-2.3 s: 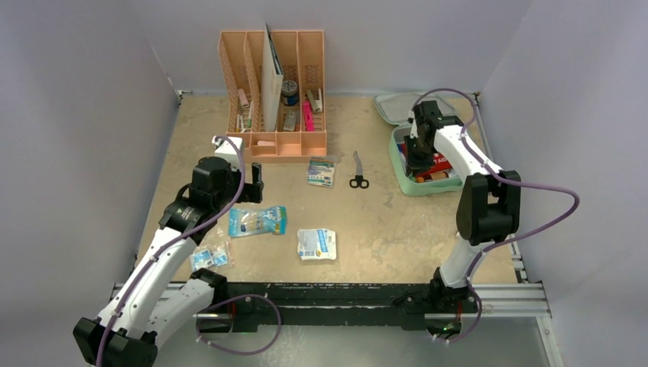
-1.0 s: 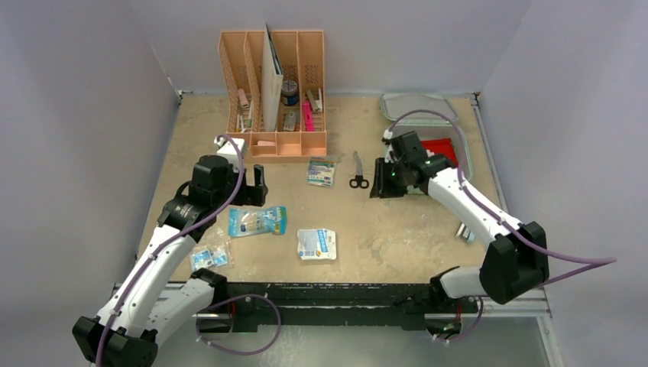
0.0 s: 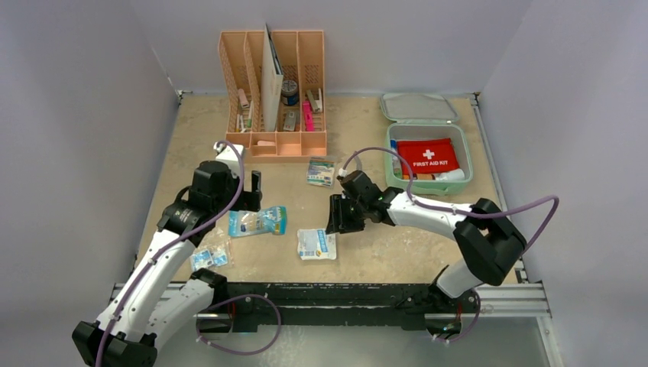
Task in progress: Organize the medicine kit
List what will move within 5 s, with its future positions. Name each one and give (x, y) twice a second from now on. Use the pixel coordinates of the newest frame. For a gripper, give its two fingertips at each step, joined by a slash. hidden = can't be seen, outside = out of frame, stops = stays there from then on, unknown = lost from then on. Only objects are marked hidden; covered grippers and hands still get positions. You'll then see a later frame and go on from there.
white gauze packet: (317, 244) (317, 244) (316, 240) (321, 228) (336, 205) (367, 180) (409, 154) (434, 146) (446, 147) stops
robot's left gripper: (229, 189)/(261, 194) (228, 189)/(260, 194) (229, 189)/(260, 194) (239, 186)/(269, 192) (256, 181)/(283, 189) (260, 180)/(286, 189) (258, 187)/(284, 196) (255, 186)/(282, 195) stops
robot's right gripper: (327, 232)/(339, 231) (325, 238)/(334, 238) (327, 237)/(327, 237) (327, 218)/(327, 218) (340, 198)/(340, 198) (366, 170)/(366, 170) (410, 140)/(410, 140) (434, 131)/(434, 131) (447, 132)/(447, 132) (449, 136)/(449, 136) (438, 141)/(443, 140)

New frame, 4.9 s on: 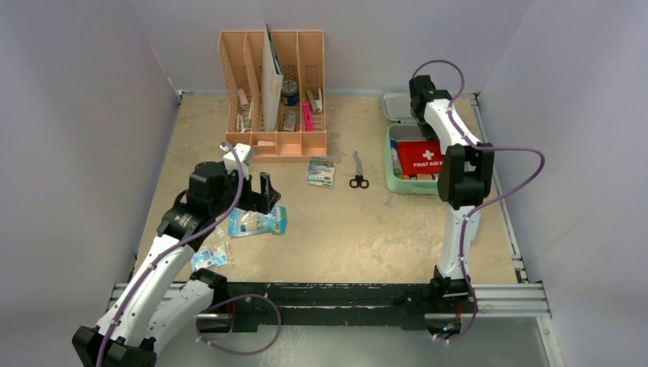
long blue and clear packet: (257, 221) (257, 221) (257, 221) (257, 221) (257, 221) (257, 221) (257, 221) (259, 221) (260, 222) (275, 212) (290, 223)
robot's left gripper: (252, 185)/(280, 194) (251, 185)/(279, 194) (250, 185)/(278, 193) (239, 191)/(269, 193) (229, 214)/(255, 198) (243, 223)/(258, 207) (249, 227)/(261, 213) (256, 225)/(261, 218) (260, 221)/(260, 220) (269, 207)/(270, 206) (279, 198)/(281, 198)
robot's right gripper: (440, 140)/(444, 138) (432, 145)/(438, 143) (427, 147)/(436, 144) (415, 140)/(426, 140) (363, 168)/(372, 167) (341, 178)/(350, 176) (338, 179)/(347, 177) (337, 180)/(347, 178) (339, 184)/(349, 182) (319, 191)/(329, 189) (305, 194)/(316, 194)

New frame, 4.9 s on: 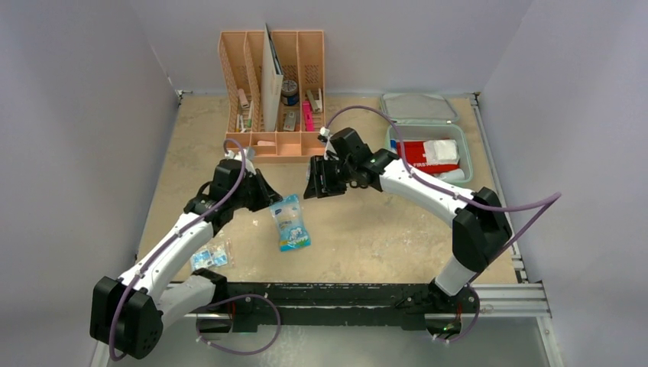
long blue and clear packet: (290, 223) (290, 223) (290, 223) (290, 223) (292, 224) (305, 231) (316, 218) (331, 190) (383, 150) (411, 149) (412, 157)
robot's left gripper: (280, 197)/(281, 197) (256, 197)/(276, 194) (217, 178)/(246, 177) (214, 181)/(243, 180) (215, 180)/(244, 179) (240, 191)/(263, 190) (266, 205)/(285, 202) (260, 188)/(282, 190) (255, 185)/(281, 191) (240, 180)/(270, 185) (236, 180)/(266, 185)
robot's right gripper: (305, 196)/(317, 195) (297, 204)/(308, 202) (291, 218)/(301, 215) (295, 219)/(302, 216) (297, 218)/(297, 218) (314, 226)/(314, 226) (319, 219)/(319, 219) (337, 187)/(337, 187) (393, 140)/(393, 140) (421, 146)/(421, 146) (420, 153)/(420, 153)

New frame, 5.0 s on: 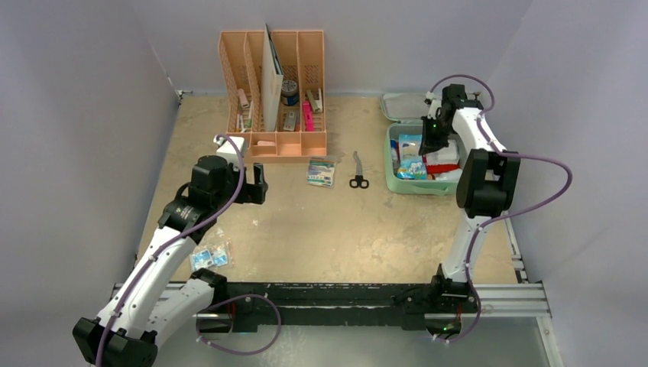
small green and white bandage packet: (321, 172) (321, 172) (321, 172) (321, 172) (321, 172) (321, 172) (321, 172) (323, 173) (329, 164) (340, 152) (383, 143)
robot's right gripper: (420, 153)/(420, 153) (420, 149)/(422, 150) (421, 139)/(429, 141) (386, 136)/(395, 136) (345, 155)/(350, 149) (332, 162)/(336, 153) (325, 162)/(326, 155) (331, 163)/(331, 163) (338, 157)/(338, 157) (351, 145)/(351, 145) (389, 135)/(389, 135)

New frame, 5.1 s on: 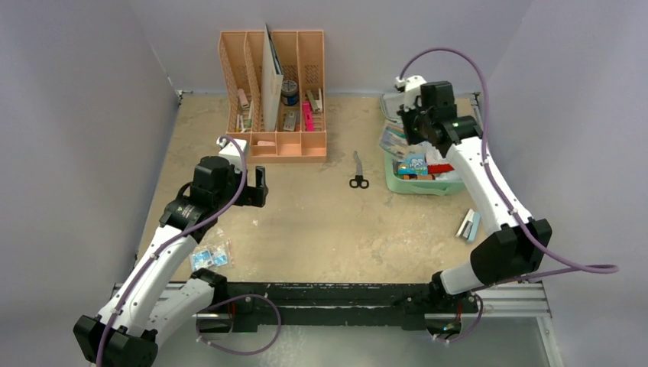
small green and white bandage packet: (397, 141) (428, 141) (434, 145) (440, 151) stops
robot's left gripper: (236, 184)/(267, 189) (235, 184)/(267, 189) (234, 184)/(266, 189) (234, 185)/(266, 190) (234, 185)/(266, 190) (229, 188)/(261, 191) (220, 195)/(254, 195) (212, 204)/(245, 197) (201, 219)/(230, 202) (201, 239)/(223, 216) (211, 244)/(228, 224)
robot's right gripper: (406, 133)/(406, 133) (435, 136)/(435, 136) (429, 134)/(429, 134) (442, 143)/(444, 143) (450, 145)/(459, 146) (453, 143)/(464, 144) (445, 153)/(449, 153) (447, 154)/(451, 155) (444, 137)/(457, 139) (410, 136)/(428, 136) (371, 153)/(389, 151)

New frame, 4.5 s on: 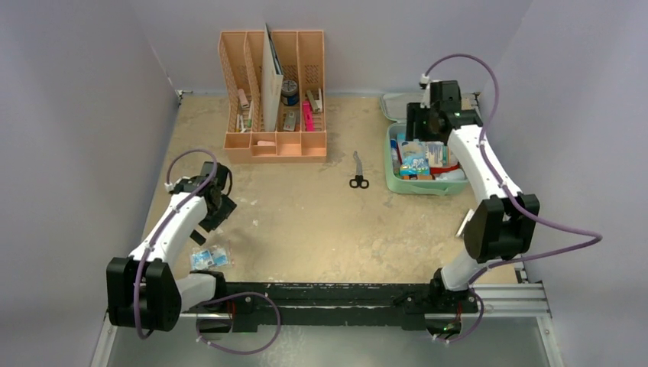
robot's left gripper: (201, 240)/(224, 216) (212, 244)/(228, 224) (222, 242)/(229, 233) (228, 236)/(229, 233) (207, 242)/(218, 226) (208, 258)/(215, 244) (217, 248)/(218, 247) (222, 234)/(222, 233) (209, 245)/(218, 226) (218, 246)/(222, 237) (227, 238)/(227, 236)
robot's right gripper: (406, 136)/(425, 136) (370, 154)/(388, 152) (367, 158)/(384, 155) (365, 158)/(383, 156) (365, 161)/(383, 159) (364, 161)/(382, 159) (364, 161)/(382, 159) (353, 161)/(368, 159) (350, 165)/(365, 164) (349, 167)/(364, 166) (347, 169)/(362, 169)

